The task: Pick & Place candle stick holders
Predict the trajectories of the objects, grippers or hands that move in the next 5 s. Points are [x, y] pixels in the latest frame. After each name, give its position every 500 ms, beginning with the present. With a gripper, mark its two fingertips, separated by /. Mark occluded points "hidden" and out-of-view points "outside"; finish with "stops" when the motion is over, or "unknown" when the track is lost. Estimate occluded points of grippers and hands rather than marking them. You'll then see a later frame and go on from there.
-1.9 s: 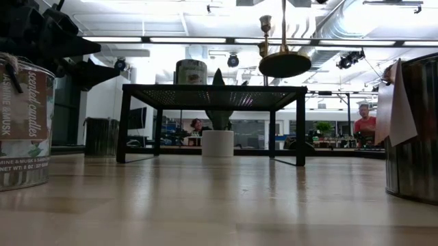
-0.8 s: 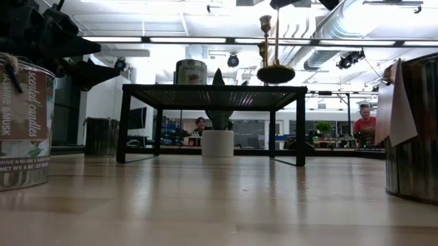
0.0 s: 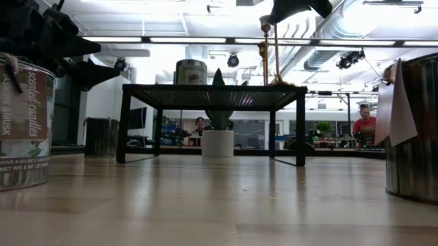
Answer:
robot's right gripper: [270, 21]/[270, 22] [268, 23]/[269, 23] [268, 23]/[269, 23] [267, 21]/[268, 22] [265, 21]/[266, 21] [264, 22]/[265, 23] [265, 23]/[266, 24] [265, 25]/[268, 27] [276, 19]/[283, 27] [313, 21]/[319, 28] [325, 31]/[329, 40]

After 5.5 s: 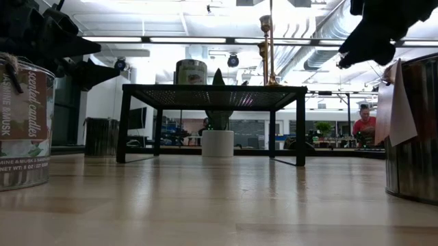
silver candle tin with orange tag: [433, 128] [433, 128] [433, 128] [433, 128] [417, 129] [401, 129] [399, 129] [397, 129] [382, 127] [315, 116] [284, 113]
robot's right gripper: [338, 53]/[338, 65] [353, 49]/[349, 67] [436, 56]/[407, 84] outside/[435, 101] outside/[423, 119] outside outside/[395, 138] outside/[368, 135] outside/[337, 141] [352, 104]/[265, 117] [322, 95]/[240, 109]

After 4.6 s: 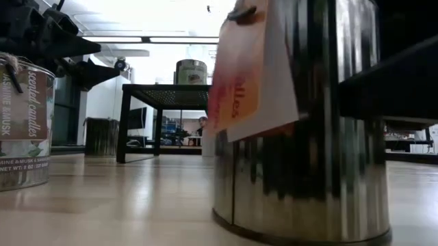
silver candle tin with orange tag: [300, 113] [281, 113] [255, 70] [244, 89] [238, 94] [234, 117] [203, 123] [167, 117] [139, 112] [145, 80] [175, 30]
robot's right gripper: [341, 101]/[254, 114] [317, 95]/[239, 109] [267, 47]/[231, 77] [245, 64]/[227, 90] [239, 67]/[225, 91] [245, 96]/[225, 113] [237, 133]/[203, 142] [143, 128]/[136, 134] [123, 119]/[135, 130] [128, 88]/[146, 107] [161, 22]/[189, 41]

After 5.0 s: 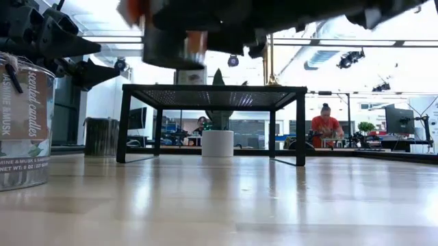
silver candle tin with orange tag: [175, 30] [198, 44] [196, 63] stops
robot's right gripper: [161, 22]/[189, 41] [186, 45]/[213, 53] [186, 63]/[212, 70] [185, 67]/[211, 73] [184, 66]/[213, 73] [186, 65]/[215, 71] [188, 67]/[217, 72] [186, 64]/[217, 71] [185, 61]/[216, 68] [179, 51]/[210, 62] [195, 3]/[208, 42]

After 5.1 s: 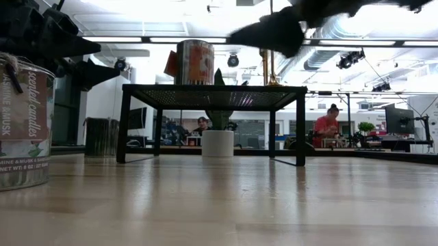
robot's left gripper: [119, 74]/[102, 52] [119, 74]/[102, 52] [119, 74]/[102, 52] [119, 74]/[102, 51] [119, 73]/[102, 51] [119, 73]/[102, 51] [119, 72]/[100, 50] [110, 33]/outside [107, 26]/outside outside outside
robot's right gripper: outside/[228, 39] outside/[315, 42] outside/[330, 33] outside/[332, 30] [352, 12]/[324, 38] stops

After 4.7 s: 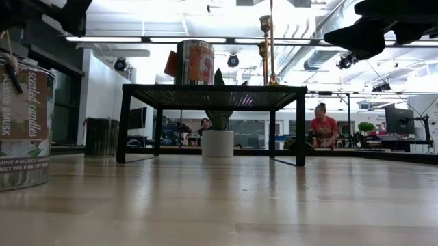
robot's left gripper: outside outside outside [95, 25]/outside [75, 36]/outside [55, 38]/outside [16, 30]/outside [4, 12]/outside outside outside outside

